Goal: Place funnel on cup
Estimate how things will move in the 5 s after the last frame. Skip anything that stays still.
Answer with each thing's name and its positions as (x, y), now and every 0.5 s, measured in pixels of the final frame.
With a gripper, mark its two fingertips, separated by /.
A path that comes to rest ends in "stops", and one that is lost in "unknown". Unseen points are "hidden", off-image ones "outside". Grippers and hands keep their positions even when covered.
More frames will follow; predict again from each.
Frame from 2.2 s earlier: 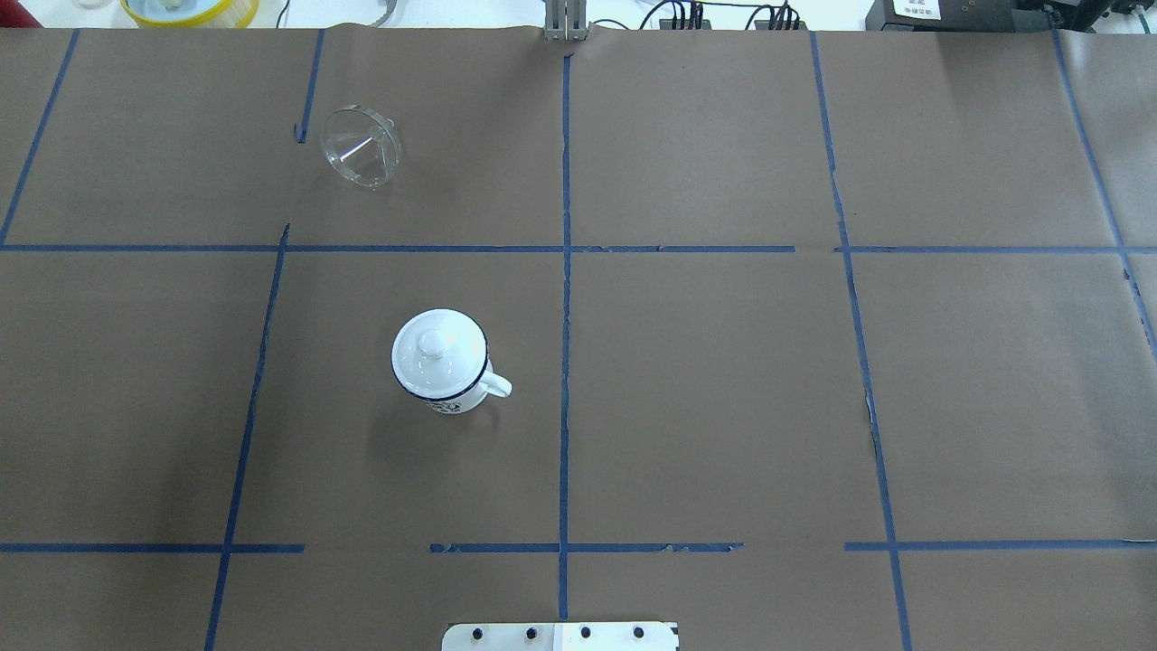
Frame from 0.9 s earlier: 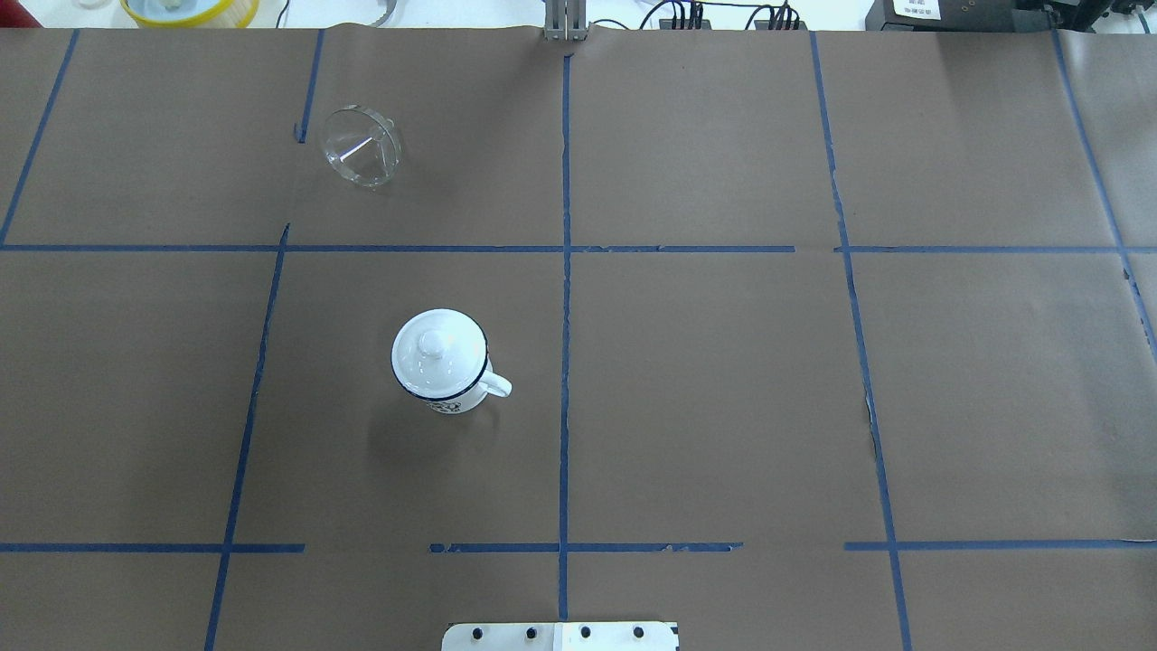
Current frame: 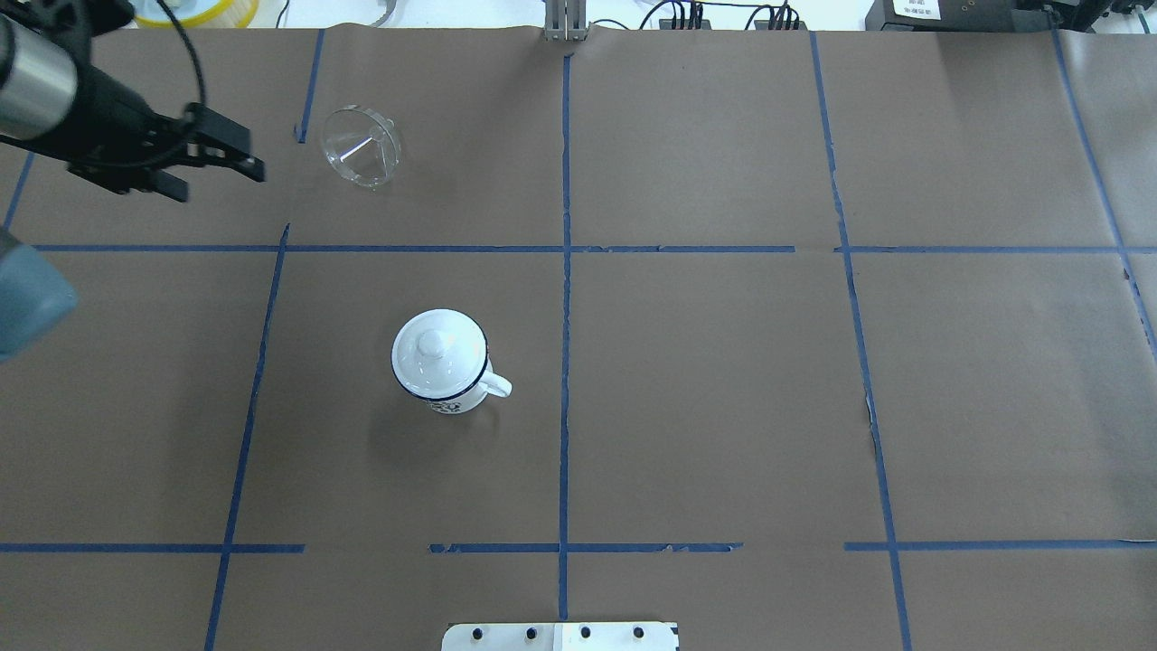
white cup lid with knob: (439, 353) (439, 353) (439, 353) (439, 353) (439, 353) (440, 353) (440, 353) (436, 354) (415, 353) (303, 346) (262, 365)
robot's left gripper: (180, 188)/(251, 172) (381, 298)/(456, 273) (403, 333)/(477, 309) (397, 337)/(471, 314) (400, 341)/(473, 319) (408, 343)/(465, 325) (416, 344)/(450, 333) (415, 345)/(443, 336) (402, 333)/(432, 325) (285, 313)/(318, 310) (240, 355)/(270, 353)

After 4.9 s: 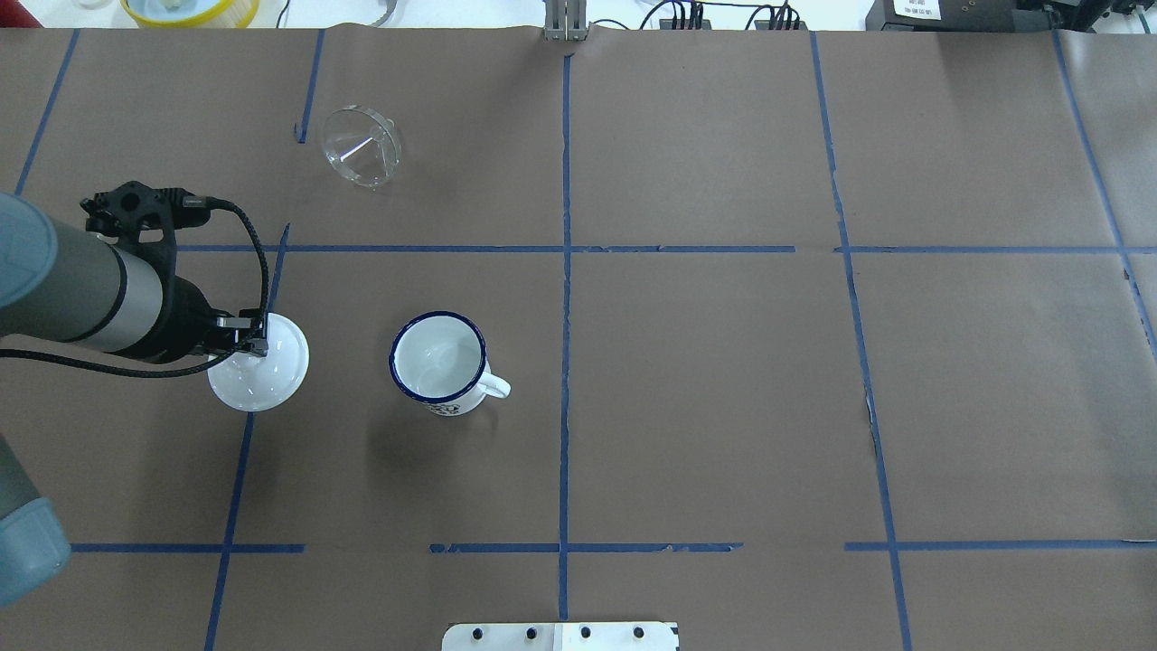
white cup lid with knob: (258, 362) (279, 382) (300, 406) stops
clear funnel: (362, 145) (362, 145) (362, 145) (362, 145) (362, 145) (362, 145) (362, 145) (362, 145) (362, 145) (366, 147) (383, 94)
robot's left gripper: (233, 348)/(264, 346) (268, 387)/(295, 385) (279, 396)/(305, 395) (275, 393)/(320, 390) (268, 303)/(337, 281) (309, 190)/(347, 128) (351, 148)/(364, 81) (353, 138)/(360, 75) (356, 134)/(363, 77) (364, 102)/(365, 97) (380, 46)/(381, 43)

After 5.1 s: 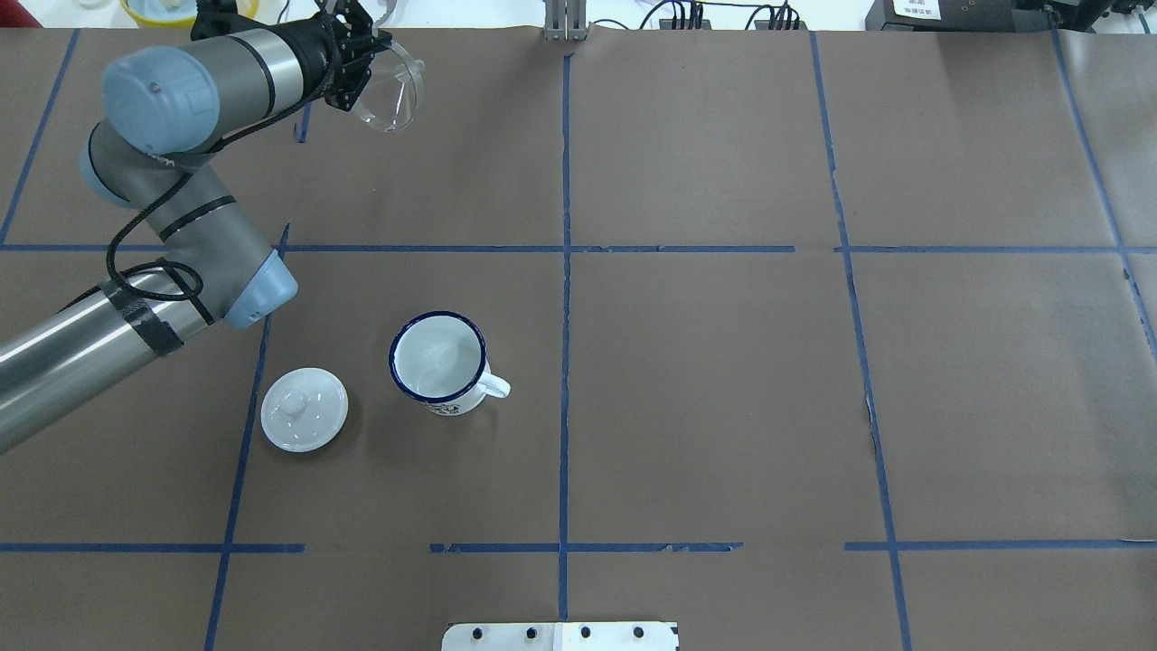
clear funnel: (385, 87) (416, 107) (402, 190) (388, 272) (414, 314) (431, 343) stops
robot's left gripper: (385, 41)/(385, 38) (429, 47)/(430, 44) (435, 115)/(437, 112) (432, 240)/(435, 238) (452, 288)/(455, 287) (475, 325)/(477, 323) (474, 342)/(477, 341) (475, 344)/(478, 343) (475, 339)/(478, 338) (470, 330)/(473, 328) (471, 323)/(473, 322)

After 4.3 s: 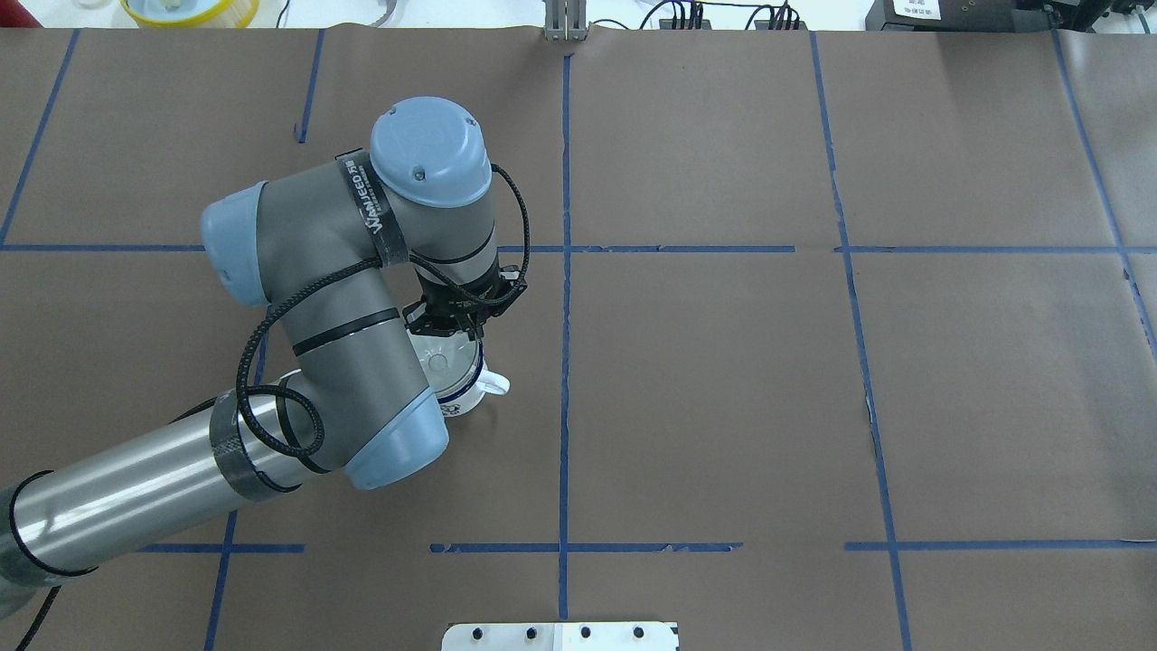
robot's left gripper: (472, 333)/(475, 332) (470, 324)/(473, 323) (471, 322)/(474, 321) (450, 330)/(493, 312) (360, 267)/(439, 242) (71, 137)/(160, 139) outside outside outside outside outside

